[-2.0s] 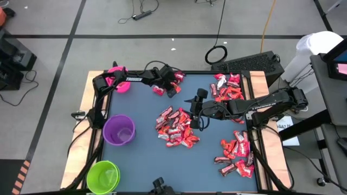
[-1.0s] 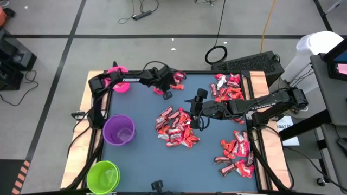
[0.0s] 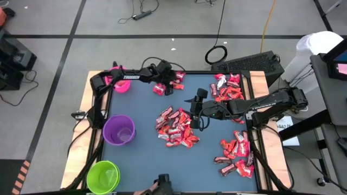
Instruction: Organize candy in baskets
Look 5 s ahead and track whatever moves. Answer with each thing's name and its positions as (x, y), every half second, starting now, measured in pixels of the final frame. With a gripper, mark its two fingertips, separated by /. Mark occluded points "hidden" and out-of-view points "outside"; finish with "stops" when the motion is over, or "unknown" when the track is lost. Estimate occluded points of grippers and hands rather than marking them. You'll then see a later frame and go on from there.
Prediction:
orange wrapped candy: (177, 86) (178, 86) (176, 83) (163, 80) (148, 77) (132, 74) hidden hidden hidden (121, 82) (121, 82)
robot's left gripper: (174, 81)/(175, 87) (173, 85)/(174, 89) (172, 84)/(172, 87) (162, 79)/(163, 81) (142, 78)/(143, 80) (126, 77)/(127, 79) (117, 77)/(119, 79) (115, 78)/(117, 80) (119, 75)/(123, 80) (137, 73)/(142, 78) (154, 77)/(158, 83)

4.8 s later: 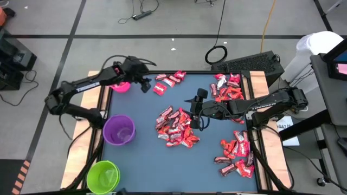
pink and white wrapped candy: (169, 82) (169, 82) (169, 82) (169, 82) (169, 80) (165, 76) (162, 72) (150, 72) (132, 74) hidden hidden
robot's left gripper: (148, 74)/(152, 80) (160, 80)/(163, 85) (167, 79)/(168, 85) (166, 79)/(168, 85) (167, 82)/(168, 85) (167, 82)/(168, 83) (164, 73)/(165, 74) (142, 72)/(142, 73) (125, 75)/(126, 76) (119, 77)/(120, 79) (126, 73)/(130, 78)

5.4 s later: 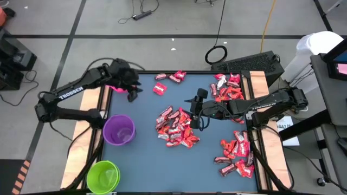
red and white wrapped candy: (162, 119) (162, 119) (162, 119) (162, 119) hidden hidden hidden (148, 100) hidden hidden hidden
robot's left gripper: (142, 86)/(143, 92) (155, 102)/(156, 109) (161, 111)/(162, 118) (161, 114)/(163, 121) (162, 116)/(163, 122) (163, 119)/(163, 119) (162, 116)/(162, 116) (149, 99)/(149, 99) (129, 78)/(129, 79) (117, 74)/(117, 74) (116, 73)/(120, 76)

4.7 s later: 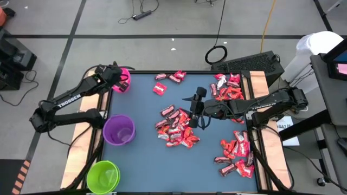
orange wrapped candy: (164, 129) (164, 129) (164, 129) (164, 129) (164, 129) (164, 129) hidden hidden hidden (152, 109) hidden
robot's left gripper: (116, 73)/(117, 74) (123, 76)/(127, 79) (144, 89)/(145, 94) (155, 111)/(155, 116) (164, 126)/(163, 131) (165, 125)/(165, 130) (163, 126)/(164, 131) (162, 125)/(162, 128) (163, 125)/(163, 126) (153, 109)/(154, 110) (130, 82)/(131, 83)

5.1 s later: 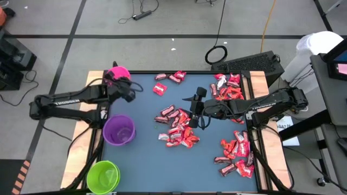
robot's left gripper: (127, 79)/(128, 80) (117, 72)/(118, 73) (119, 72)/(124, 76) (146, 90)/(148, 96) (158, 114)/(158, 121) (163, 126)/(163, 133) (164, 132)/(164, 138) (165, 134)/(164, 141) stops

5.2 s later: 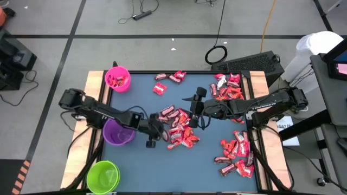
white and red wrapped candy: (164, 135) (150, 110) (137, 85) hidden hidden hidden hidden hidden (118, 82) stops
robot's left gripper: (163, 132)/(162, 135) (154, 108)/(155, 110) (134, 83)/(135, 85) (119, 75)/(121, 77) (111, 72)/(114, 74) (118, 71)/(124, 76) (142, 81)/(145, 87) (155, 100)/(156, 107) (166, 119)/(166, 126) (171, 128)/(170, 136) (173, 127)/(172, 134)

